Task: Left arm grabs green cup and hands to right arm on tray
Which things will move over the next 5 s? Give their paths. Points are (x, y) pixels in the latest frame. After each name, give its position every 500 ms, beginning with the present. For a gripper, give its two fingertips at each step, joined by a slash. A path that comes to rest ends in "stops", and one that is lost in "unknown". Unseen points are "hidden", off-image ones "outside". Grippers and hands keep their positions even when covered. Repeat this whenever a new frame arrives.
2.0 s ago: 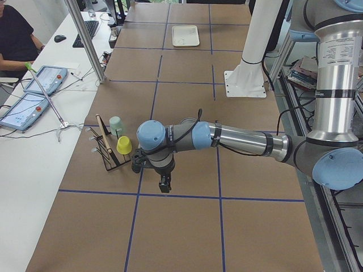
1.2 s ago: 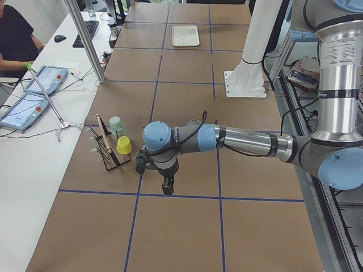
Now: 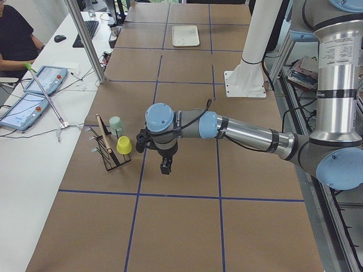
robot's left gripper: (169, 171)/(174, 152) (160, 136)/(164, 119) (149, 109)/(154, 96) (135, 105)/(139, 93) (121, 111)/(123, 100) (116, 119)/(117, 108) (113, 124)/(115, 113) (113, 128)/(115, 116) (114, 128)/(116, 117) stops

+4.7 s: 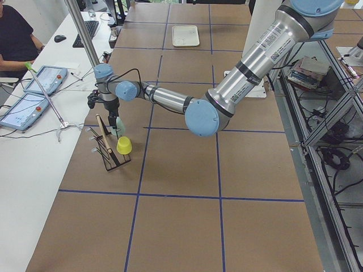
pale green cup: (117, 126) (117, 125) (120, 118) (126, 106) (133, 94) hidden hidden hidden hidden hidden (201, 31)
robot's left gripper: (116, 128)/(117, 117) (116, 128)/(118, 118) (116, 124)/(118, 116) (120, 115)/(121, 107) (126, 99)/(127, 90) (150, 81)/(149, 72) (165, 70)/(164, 60) (177, 61)/(175, 51) (187, 55)/(185, 44) (198, 45)/(196, 36) (203, 41)/(200, 31)
robot's right gripper: (195, 4)/(192, 1) (195, 4)/(192, 1) (195, 4)/(192, 1) (195, 5)/(192, 1) (194, 5)/(191, 2) (189, 11)/(187, 8) (187, 20)/(184, 19) (186, 22)/(185, 24) (192, 15)/(191, 22) (202, 10)/(202, 22) (207, 10)/(207, 24)

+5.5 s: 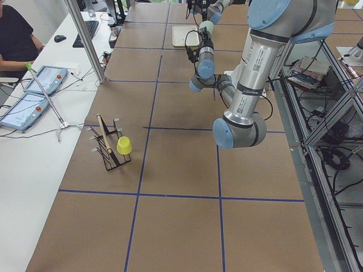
pale green cup: (206, 28) (206, 27) (206, 27) (206, 26) (206, 25) (205, 25) (202, 24) (192, 22) (181, 20) stops
robot's left gripper: (208, 37)/(205, 28) (207, 36)/(203, 27) (209, 36)/(205, 28) (209, 35)/(205, 27) (209, 35)/(205, 26) (208, 35)/(203, 25) (207, 37)/(201, 25) (198, 43)/(192, 30) (181, 57)/(176, 42) (172, 77)/(169, 63) (173, 91)/(172, 80)
robot's right gripper: (205, 9)/(205, 23) (204, 10)/(205, 24) (203, 11)/(204, 26) (203, 17)/(203, 25) (204, 21)/(204, 23) (204, 21)/(204, 22) (203, 21)/(203, 21) (194, 17)/(194, 18) (181, 15)/(181, 15) (174, 15)/(174, 15) (180, 21)/(180, 21)

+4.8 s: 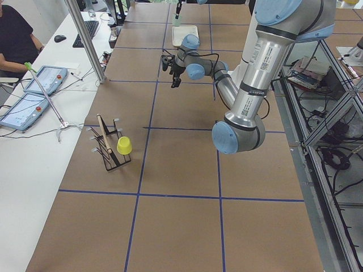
pale green cup: (176, 21) (184, 23) (185, 26) (184, 30) stops
robot's left gripper: (172, 86)/(171, 74) (173, 94)/(173, 83) (173, 94)/(173, 83) (173, 93)/(173, 82) (173, 93)/(173, 82) (171, 95)/(172, 85) (162, 100)/(166, 90) (156, 119)/(163, 107) (149, 155)/(158, 139) (157, 187)/(163, 168) (159, 186)/(165, 166)
robot's right gripper: (176, 19)/(177, 18) (185, 24)/(185, 24) (184, 27)/(184, 27) (184, 30)/(184, 29) (185, 31)/(184, 29) (184, 21)/(182, 15) (181, 6)/(181, 2) outside outside outside outside

